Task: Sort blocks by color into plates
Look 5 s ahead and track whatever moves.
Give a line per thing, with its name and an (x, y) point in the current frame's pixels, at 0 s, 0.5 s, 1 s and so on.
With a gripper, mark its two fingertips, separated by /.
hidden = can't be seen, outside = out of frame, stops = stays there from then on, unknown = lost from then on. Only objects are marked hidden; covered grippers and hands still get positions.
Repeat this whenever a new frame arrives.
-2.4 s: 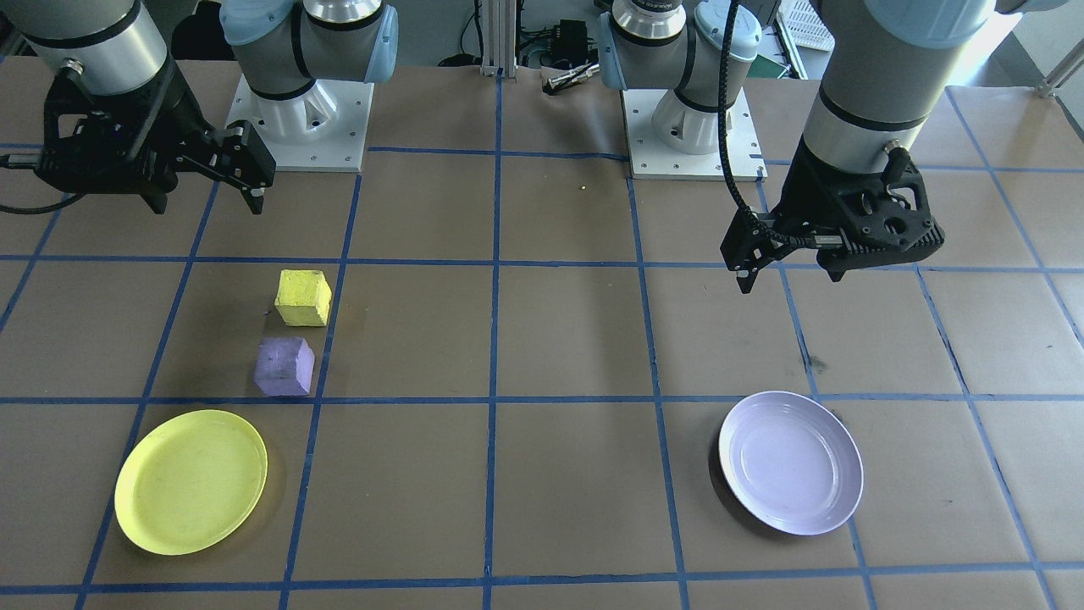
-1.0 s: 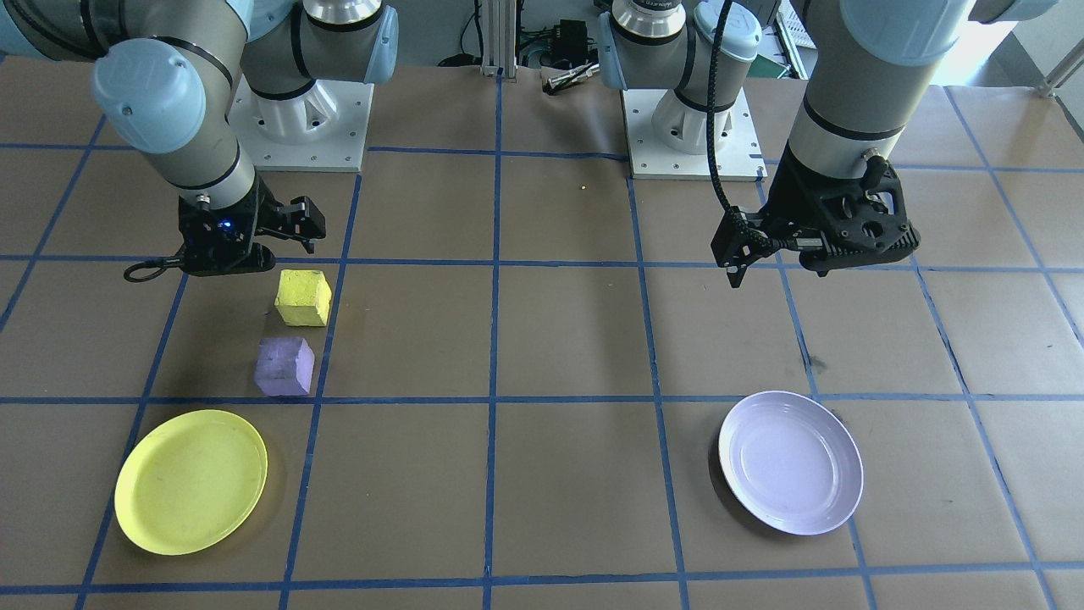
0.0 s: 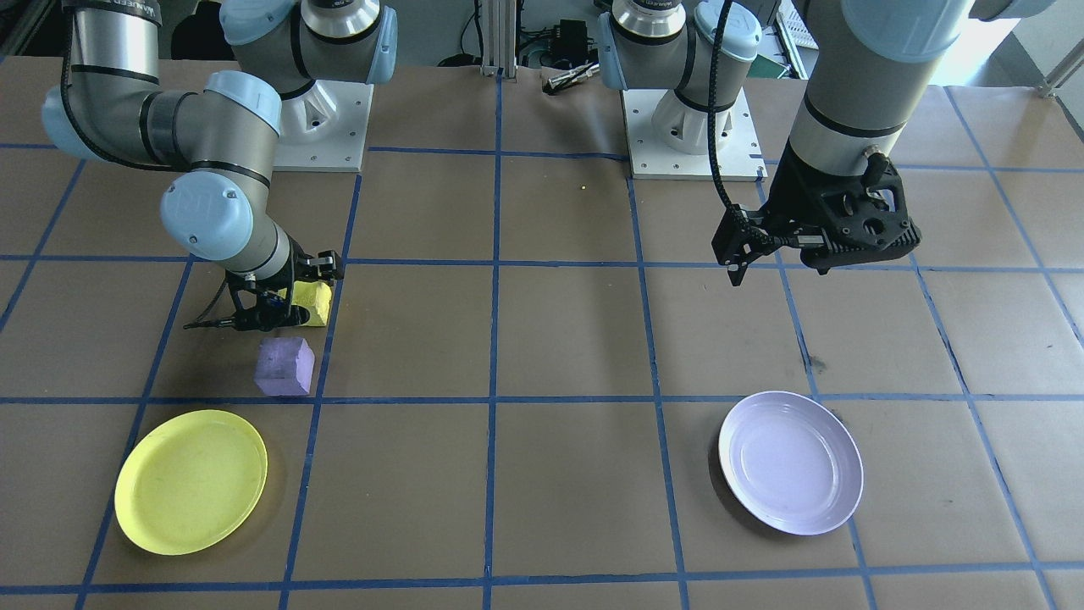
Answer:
yellow block: (303, 297) (275, 307) (245, 320) (206, 397) (179, 448) stops
purple block: (285, 366) (285, 366) (285, 366) (285, 366) (285, 366) (285, 366) (285, 366) (285, 366) (285, 366) (306, 363) (412, 346)
left gripper: (334, 278)/(291, 315) (302, 285)/(257, 320) (271, 295)/(223, 328) (233, 371)/(179, 414) (220, 413)/(161, 463) (254, 388)/(195, 437) (288, 363)/(230, 412) (300, 353)/(242, 402) (306, 356)/(257, 398) (336, 356)/(296, 390) (443, 339)/(401, 364)

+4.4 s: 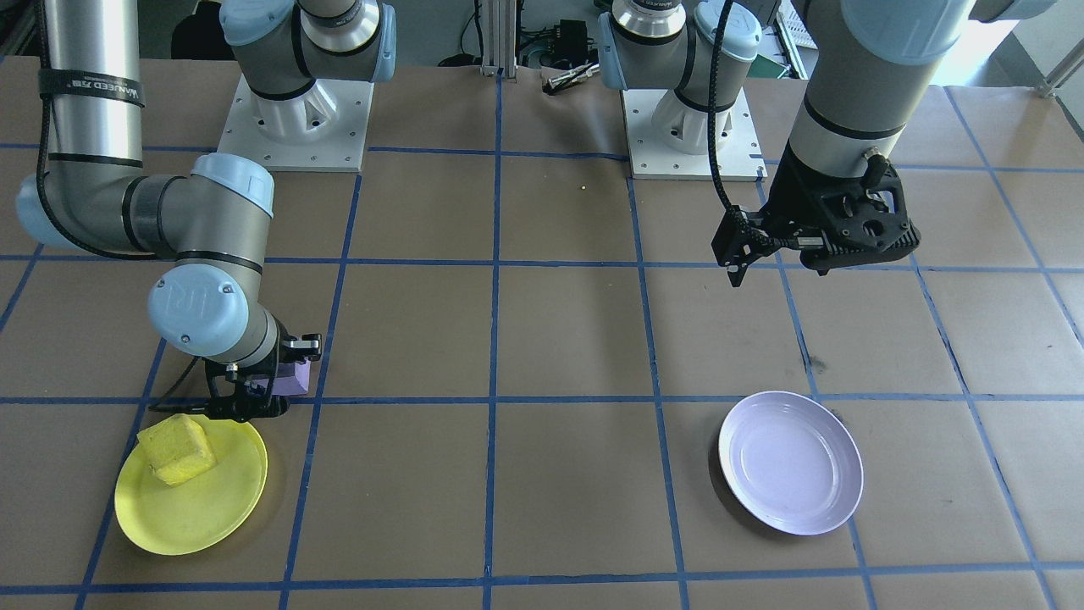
purple block: (285, 366) (390, 350) (496, 334) (554, 330) (574, 330) stops
left gripper: (313, 359)/(274, 395) (421, 342)/(379, 369) (529, 325)/(484, 344) (585, 321)/(540, 339) (556, 304)/(511, 322) (475, 276)/(427, 294) (394, 249)/(344, 266) (331, 237)/(266, 245) (278, 234)/(191, 228) (282, 202)/(194, 194) (288, 183)/(200, 175)
right gripper: (735, 285)/(823, 273) (735, 285)/(823, 274) (735, 286)/(823, 274) (734, 289)/(821, 277) (701, 287)/(784, 284) (644, 283)/(723, 295) (587, 279)/(662, 306) (562, 293)/(625, 324) (554, 315)/(601, 346) (552, 324)/(596, 355) (551, 324)/(596, 353)

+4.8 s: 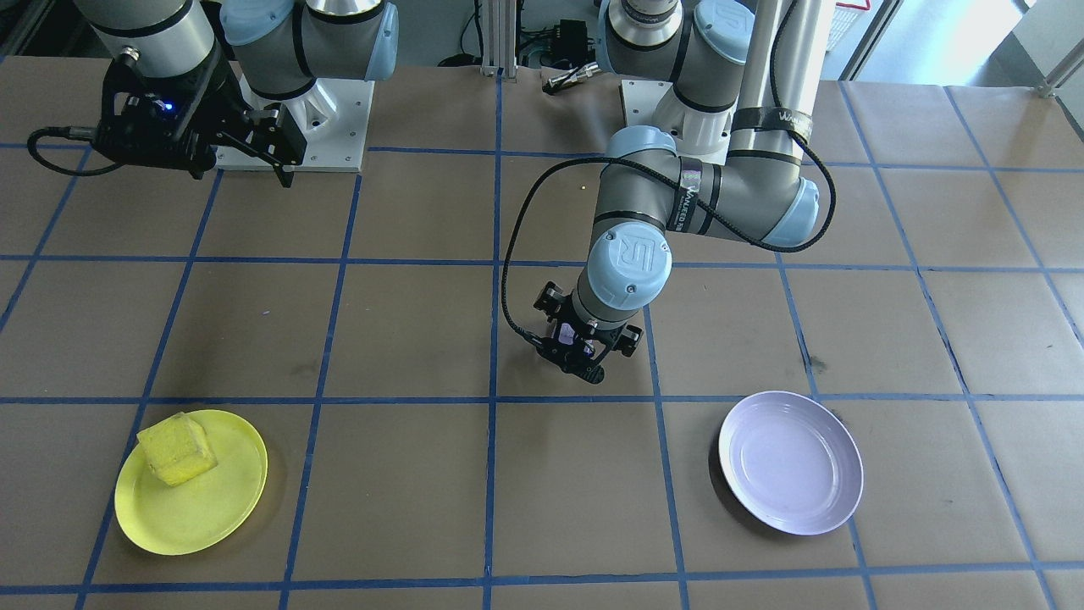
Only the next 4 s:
purple block: (574, 334) (576, 323) (604, 323) (694, 350) (736, 385) (779, 421) (796, 443) (798, 457) (799, 469)
right gripper: (550, 329)/(594, 359) (551, 319)/(597, 346) (580, 317)/(627, 343) (670, 338)/(719, 364) (716, 373)/(764, 402) (762, 409)/(808, 441) (778, 407)/(833, 438) (776, 382)/(845, 411) (774, 363)/(855, 388)

